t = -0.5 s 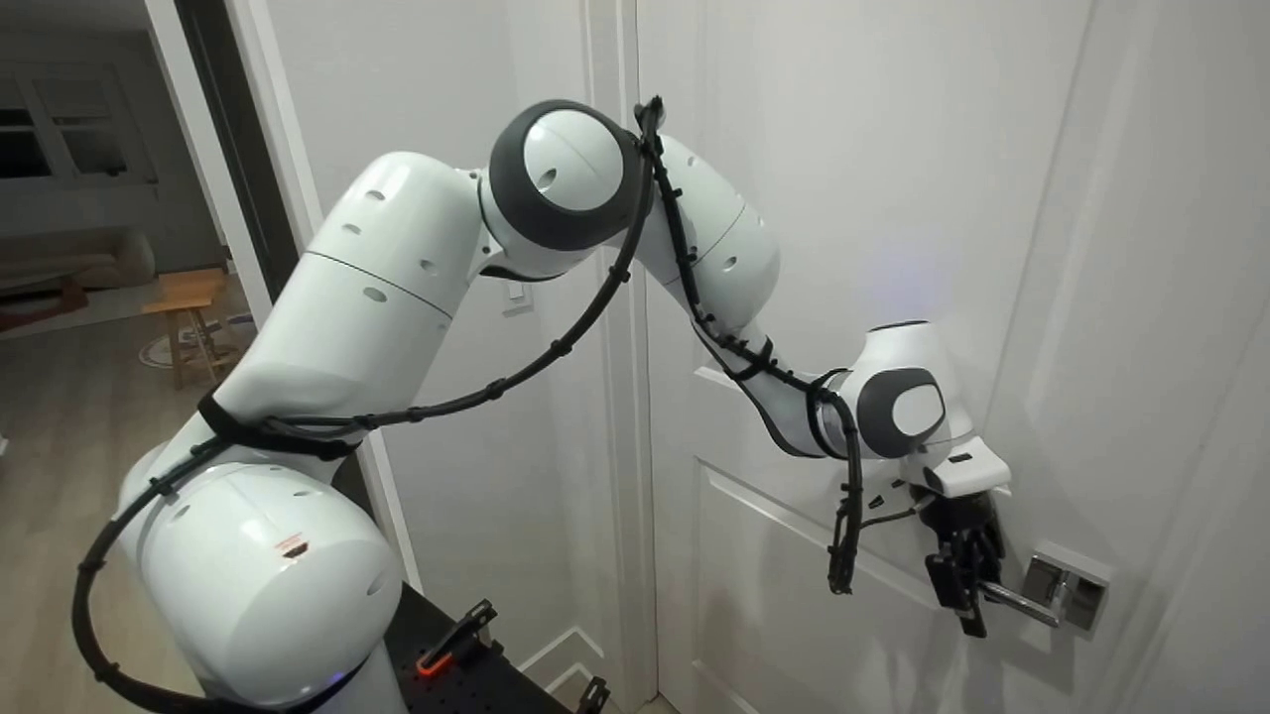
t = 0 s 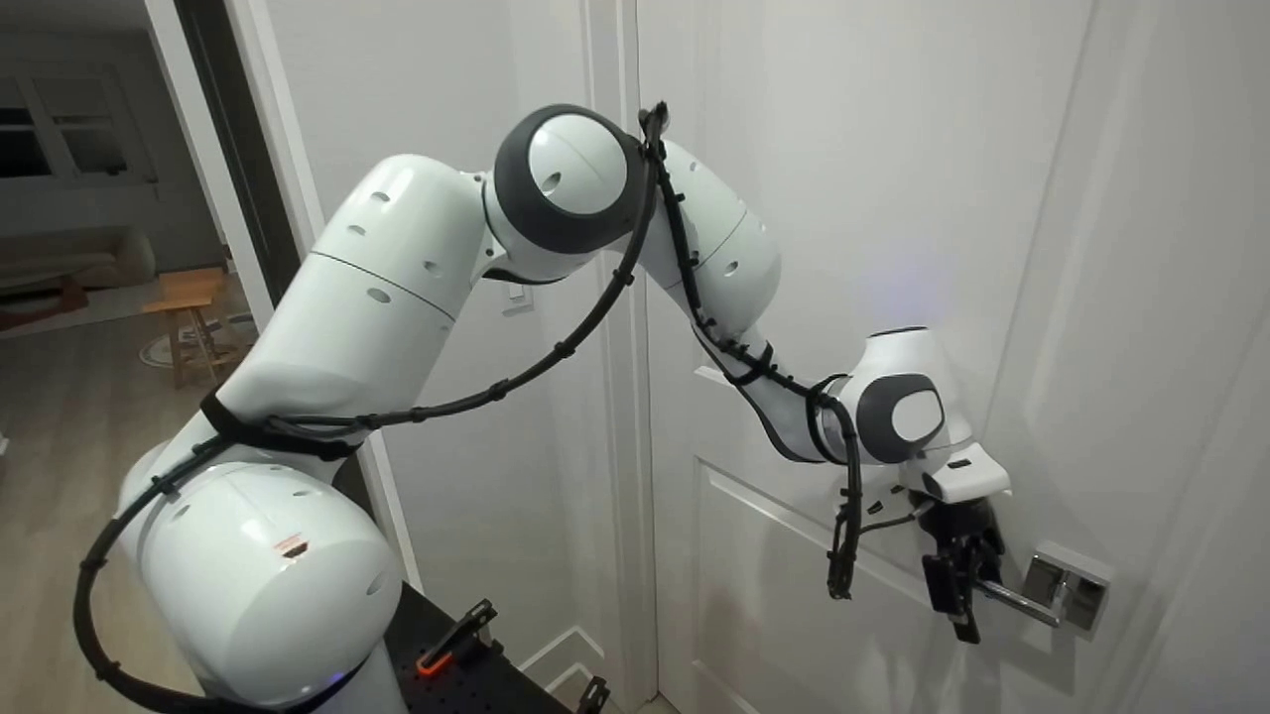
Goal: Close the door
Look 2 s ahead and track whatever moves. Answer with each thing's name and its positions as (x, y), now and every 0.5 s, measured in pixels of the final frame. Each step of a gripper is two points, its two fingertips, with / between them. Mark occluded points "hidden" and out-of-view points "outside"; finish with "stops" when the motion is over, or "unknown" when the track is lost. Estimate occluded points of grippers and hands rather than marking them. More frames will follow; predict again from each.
gripper: (972, 638)/(995, 597) (957, 613)/(983, 571) (886, 513)/(923, 471) (854, 451)/(893, 411) (810, 409)/(849, 379)

